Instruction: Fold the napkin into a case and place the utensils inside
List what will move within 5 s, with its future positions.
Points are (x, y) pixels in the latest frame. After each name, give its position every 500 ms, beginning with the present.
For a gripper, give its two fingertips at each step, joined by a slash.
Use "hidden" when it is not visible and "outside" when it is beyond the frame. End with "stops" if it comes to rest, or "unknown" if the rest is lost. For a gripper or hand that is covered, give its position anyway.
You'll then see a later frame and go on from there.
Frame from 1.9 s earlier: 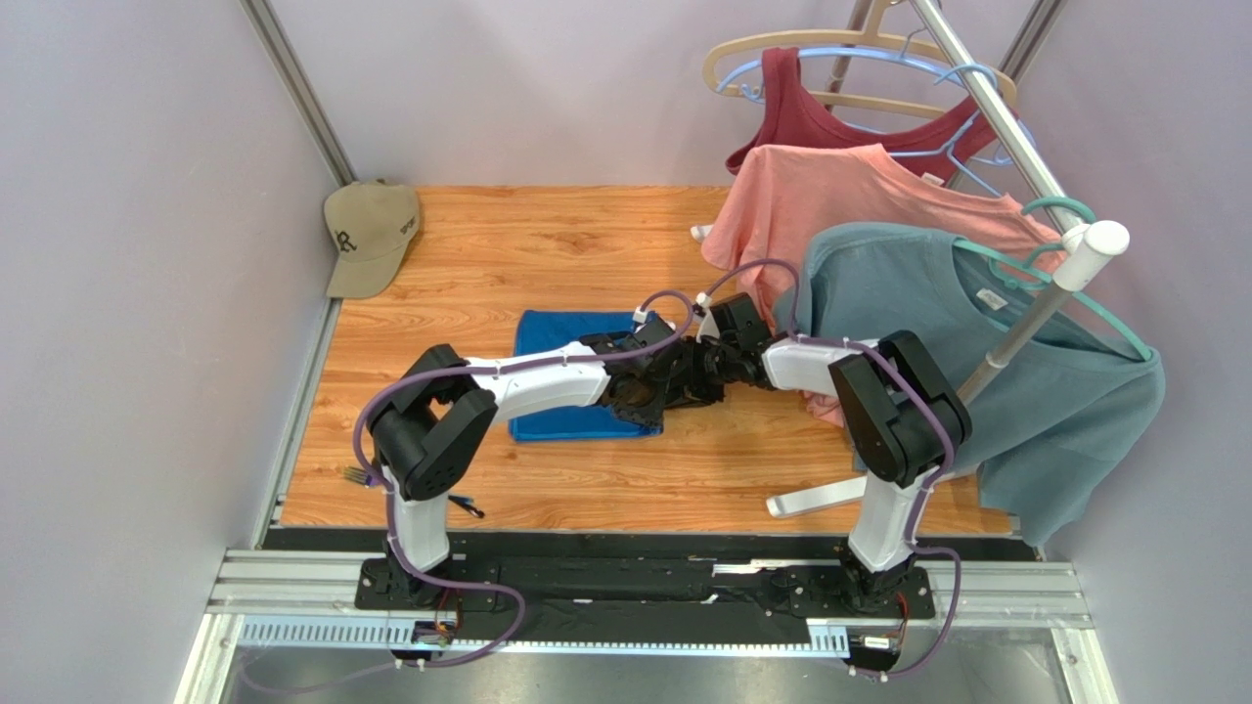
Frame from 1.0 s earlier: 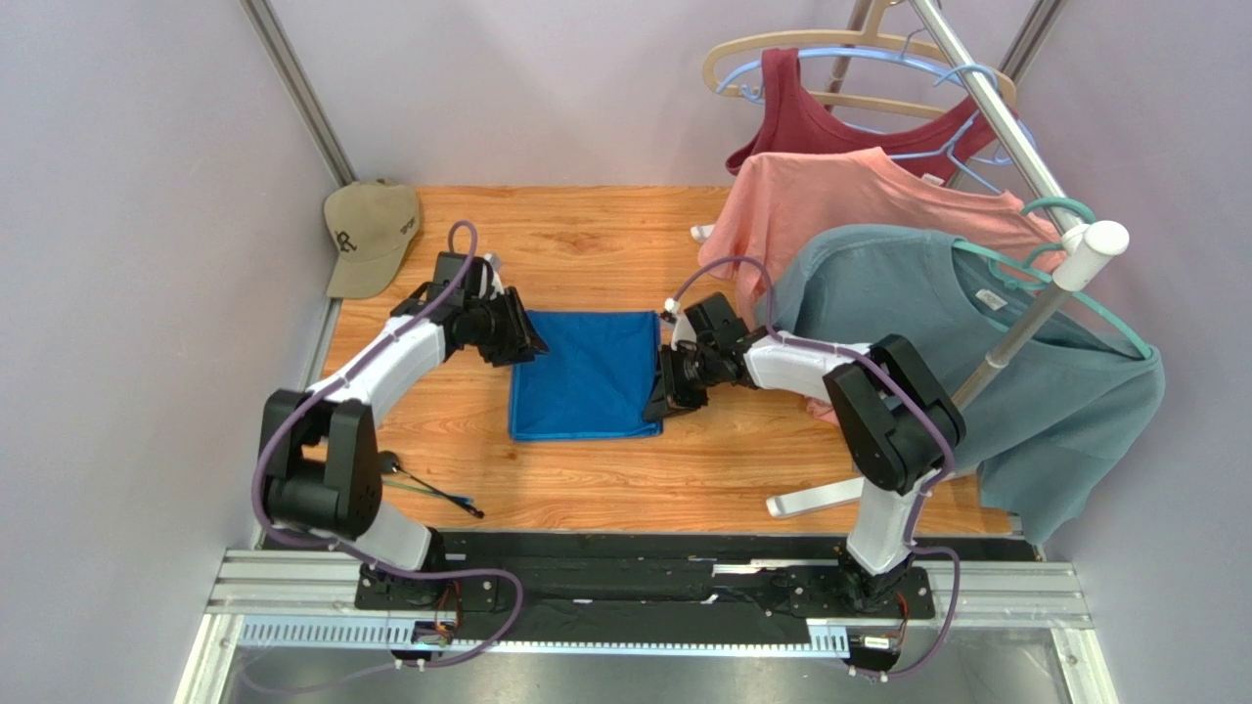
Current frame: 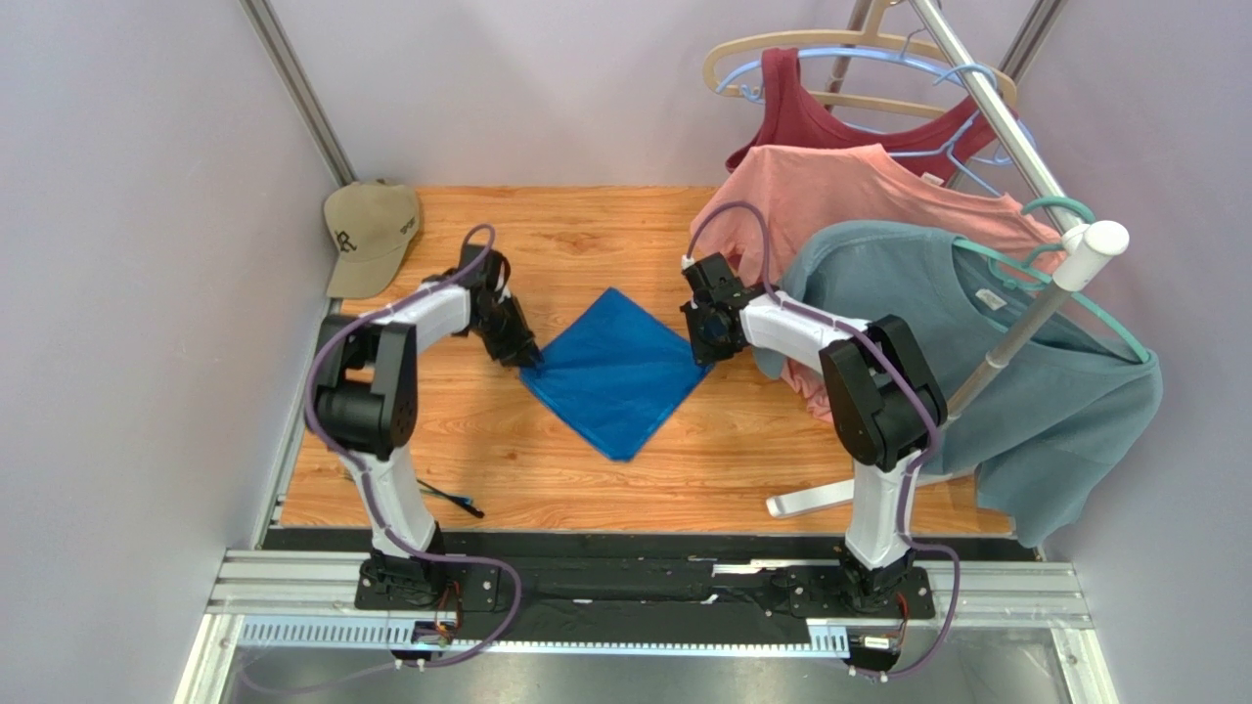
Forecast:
blue napkin: (616, 372) (639, 391) (637, 391) (634, 394) (632, 399) (632, 401) (631, 401) (622, 407) (602, 437) (618, 428) (622, 421)
robot's left gripper: (535, 363)/(542, 358) (544, 369)/(551, 365) (553, 414)/(553, 414) (524, 382)/(535, 377) (521, 398)/(533, 392) (484, 374)/(495, 367) (482, 387)/(492, 380) (478, 390)/(487, 382) (480, 397)/(493, 385) (487, 405)/(502, 393) (524, 406)/(541, 394)
robot's right gripper: (702, 361)/(707, 360) (657, 378)/(672, 374) (654, 428)/(666, 427) (631, 447)/(657, 430) (627, 481)/(654, 464) (587, 431)/(618, 400) (597, 469)/(618, 438) (601, 458)/(606, 450) (567, 483)/(567, 483) (575, 450)/(575, 450) (571, 434)/(571, 434)

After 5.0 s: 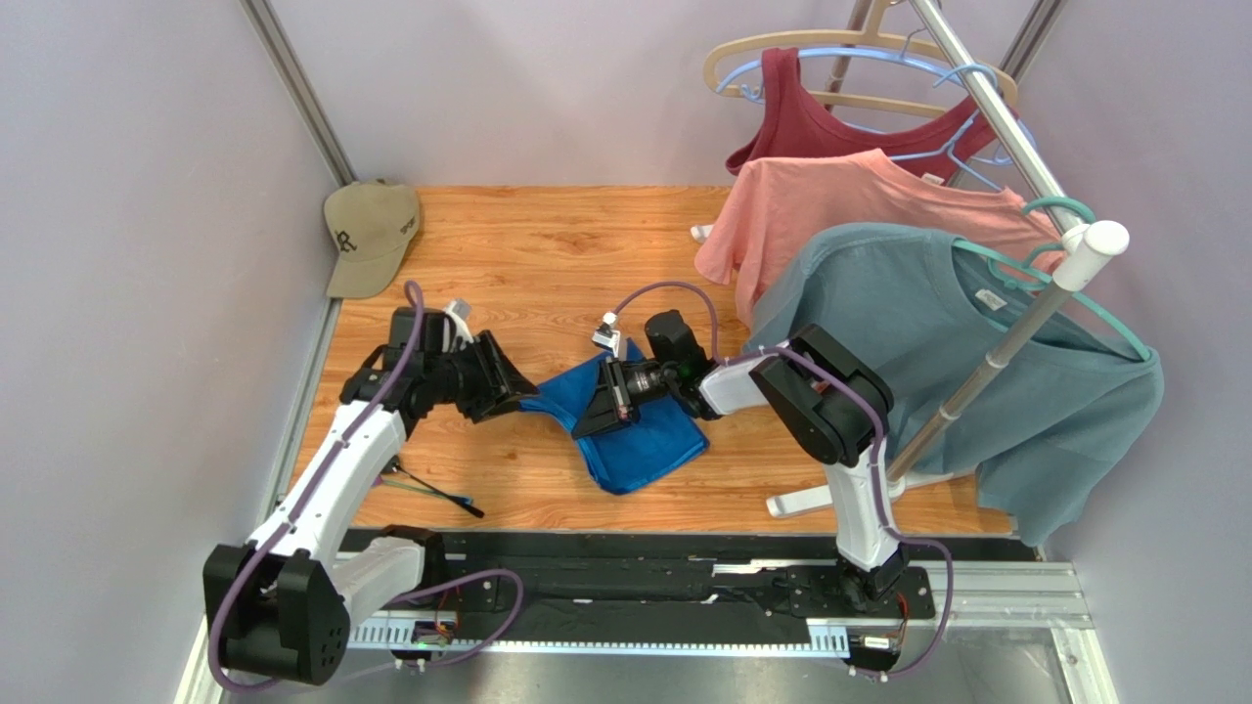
robot's left gripper: (521, 404)/(538, 392) (528, 411)/(546, 395) (545, 427)/(562, 412) (552, 458)/(568, 439) (561, 457)/(574, 440) (562, 452)/(568, 444) (567, 444)/(567, 444) (563, 446)/(563, 446) (566, 435)/(566, 435) (596, 423)/(596, 423) (603, 430)/(603, 430)
robot's right gripper: (571, 434)/(571, 434) (583, 450)/(583, 450) (583, 460)/(583, 460) (575, 467)/(575, 467) (567, 463)/(567, 463) (568, 464)/(569, 464) (570, 463)/(582, 461) (585, 428)/(601, 425) (600, 428)/(600, 428) stops

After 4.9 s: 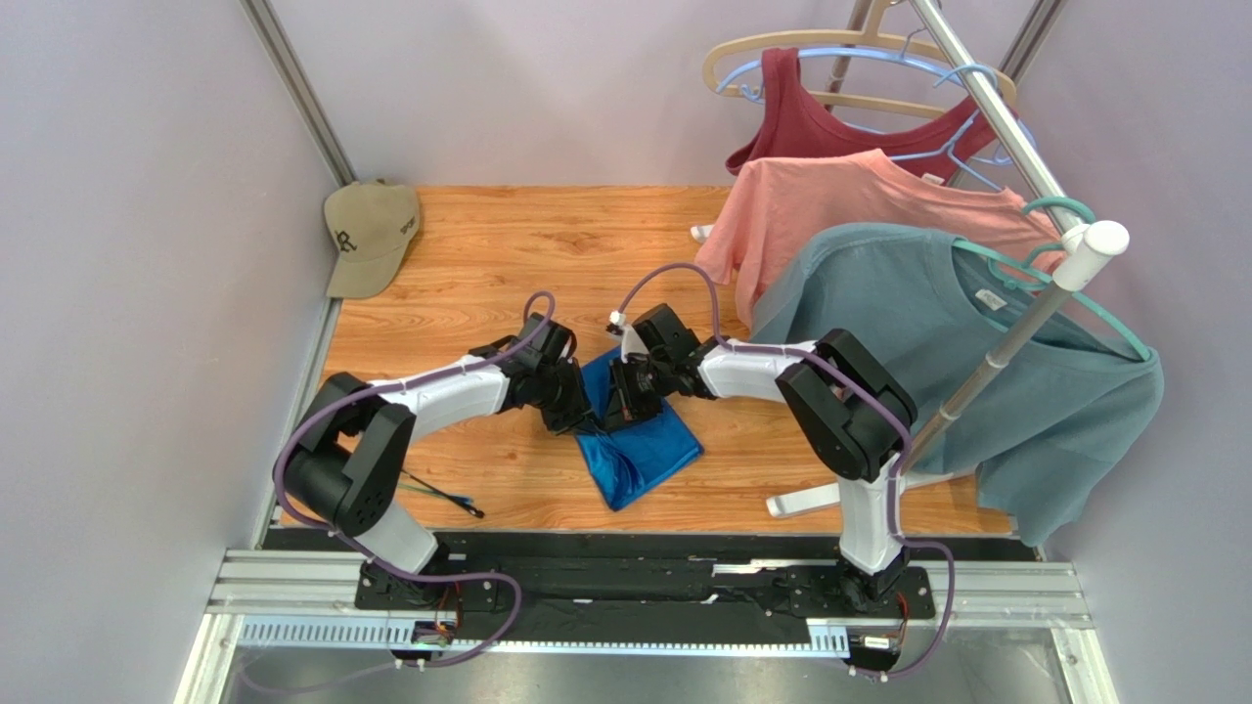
robot's left gripper: (603, 431)/(603, 431) (608, 428)/(608, 428) (613, 434)/(613, 434) (612, 431)/(612, 431) (613, 432)/(613, 432) (617, 420)/(617, 420) (620, 409)/(620, 409) (623, 412)/(623, 412) (623, 411)/(623, 411) (623, 409)/(623, 409) (626, 404)/(631, 402)
robot's right gripper: (602, 429)/(602, 429) (611, 424)/(611, 424) (612, 425)/(612, 425) (612, 424)/(612, 424) (612, 424)/(612, 424) (630, 410)/(630, 410) (627, 422)/(627, 422) (632, 421)/(632, 421) (628, 426)/(628, 426) (648, 457)/(648, 457) (647, 456)/(647, 456)

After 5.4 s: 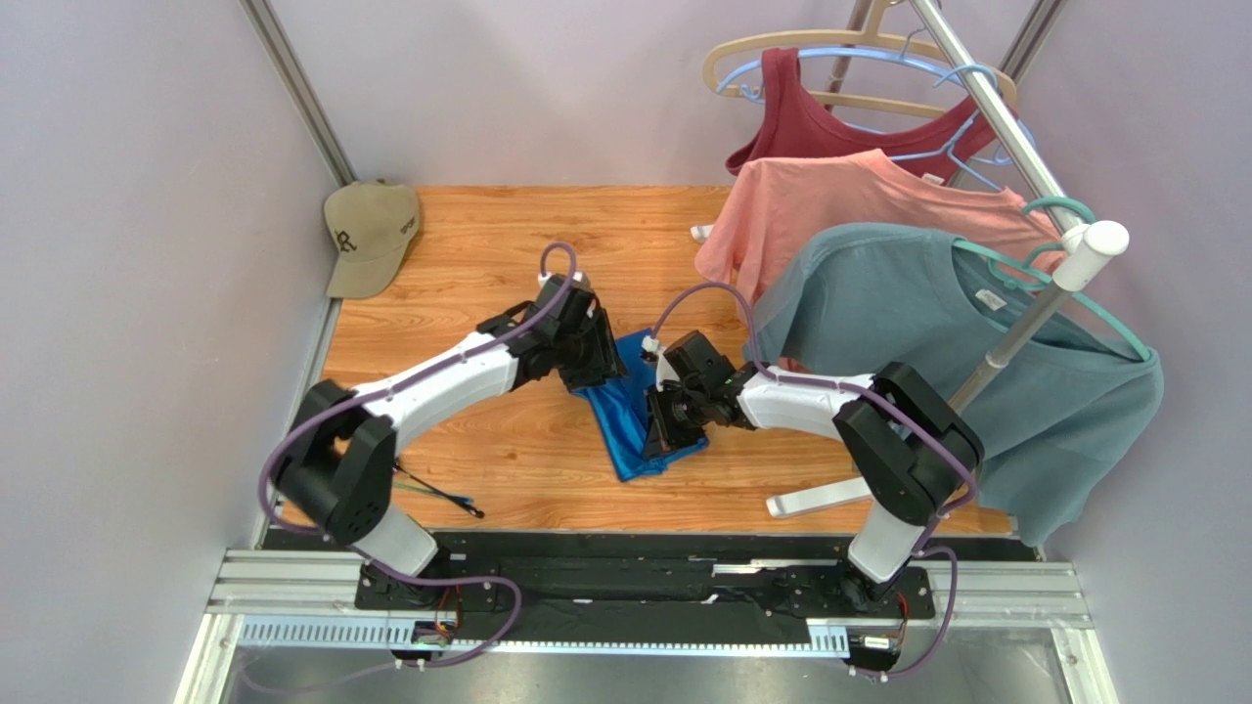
robot's left gripper: (607, 380)/(627, 374) (617, 409)/(617, 409) (628, 408)/(628, 408) (627, 407)/(627, 407) (576, 357)/(583, 357) (561, 373)/(571, 374) (578, 367)/(581, 368) (592, 351)/(592, 351) (608, 342)/(608, 342) (629, 340)/(629, 340) (634, 338)/(634, 338)
robot's right gripper: (645, 456)/(645, 456) (644, 456)/(644, 456) (637, 433)/(637, 433) (640, 418)/(640, 418) (640, 412)/(640, 412) (641, 410)/(641, 410) (639, 408)/(639, 408) (634, 398)/(634, 398) (654, 337)/(654, 337) (653, 352)/(653, 352) (661, 341)/(661, 341)

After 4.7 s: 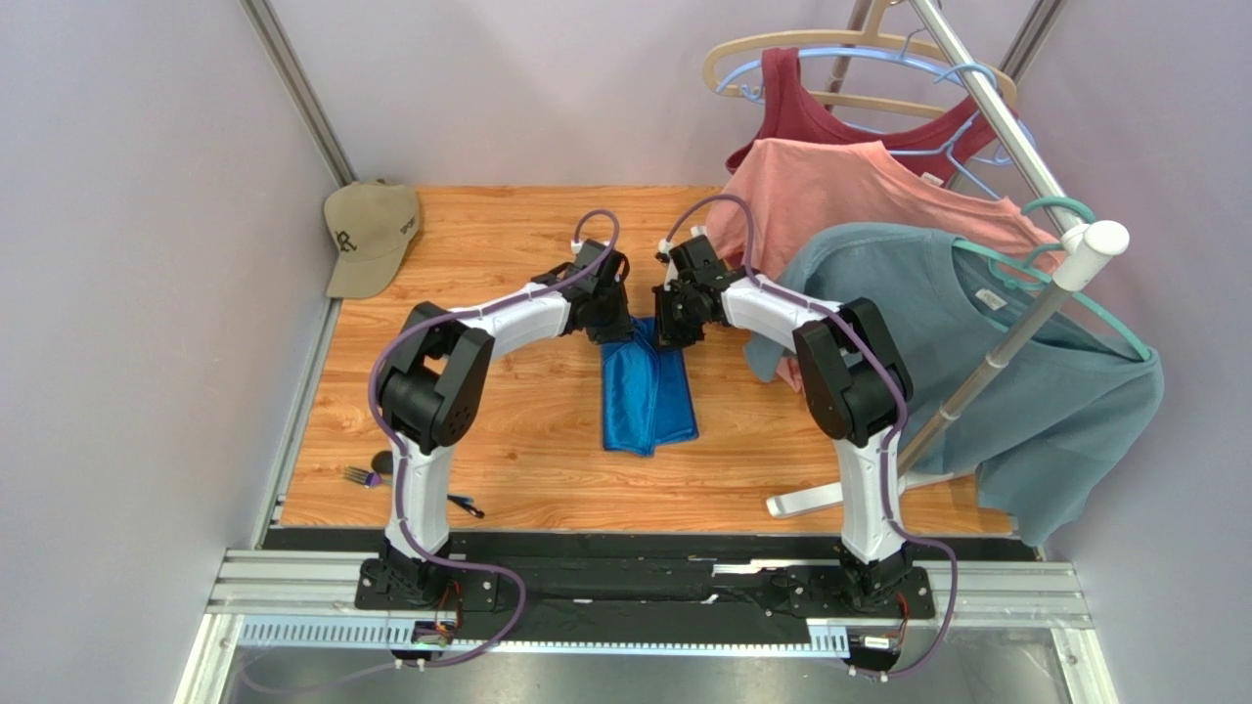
robot's left gripper: (633, 337)/(633, 337) (639, 341)/(639, 341) (656, 322)/(658, 322) (637, 313)/(646, 312) (639, 324)/(649, 327) (658, 330)/(665, 333) (671, 339)/(671, 339) (686, 342)/(686, 342) (678, 335)/(678, 335) (654, 327)/(654, 327) (651, 326)/(651, 326)
robot's right gripper: (656, 349)/(656, 349) (662, 339)/(667, 339) (656, 338)/(677, 338) (661, 337)/(677, 337) (675, 345)/(689, 346) (687, 354)/(687, 354) (684, 356)/(684, 356) (684, 359)/(684, 359) (684, 359)/(684, 359) (684, 359)/(684, 359) (676, 346)/(676, 346)

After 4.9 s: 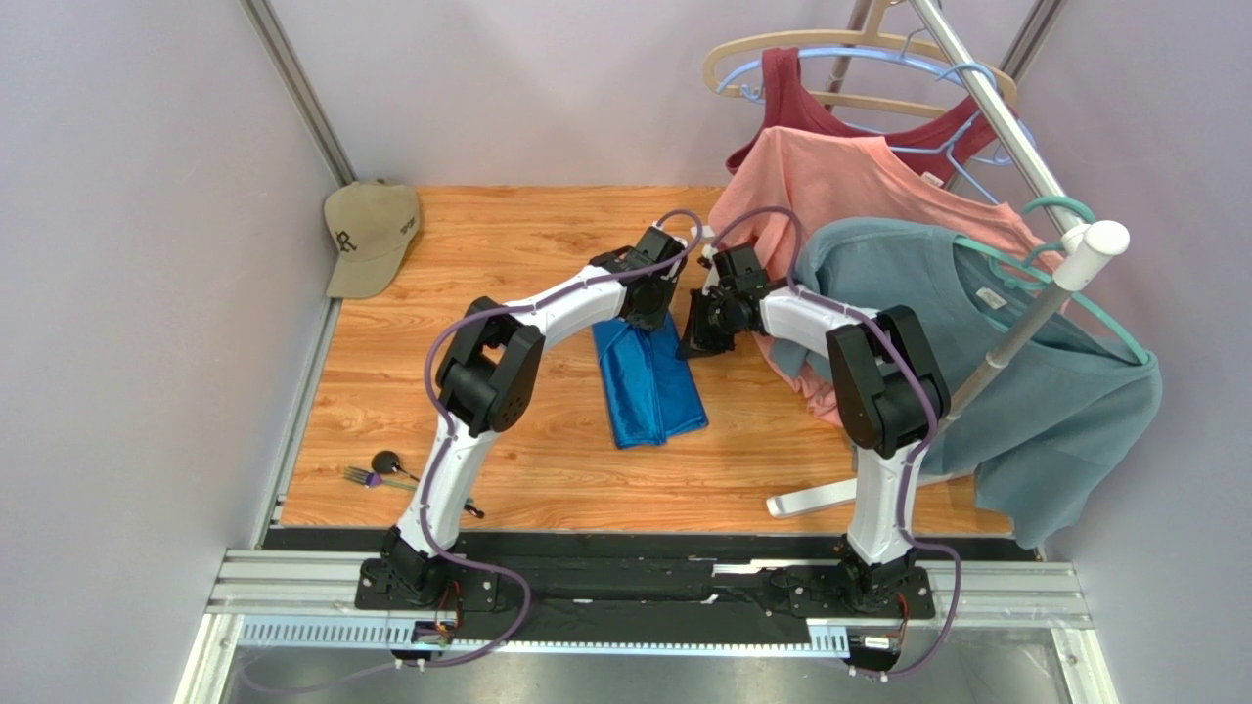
robot's left gripper: (651, 326)/(651, 326) (649, 326)/(649, 326) (646, 325)/(646, 325) (627, 322)/(627, 322) (626, 322)/(633, 324) (618, 288)/(619, 288) (619, 329)/(619, 329) (609, 329)/(609, 329) (606, 333)/(606, 333) (621, 329)/(621, 329) (637, 318)/(637, 318)
robot's right gripper: (679, 355)/(679, 355) (661, 329)/(661, 329) stops

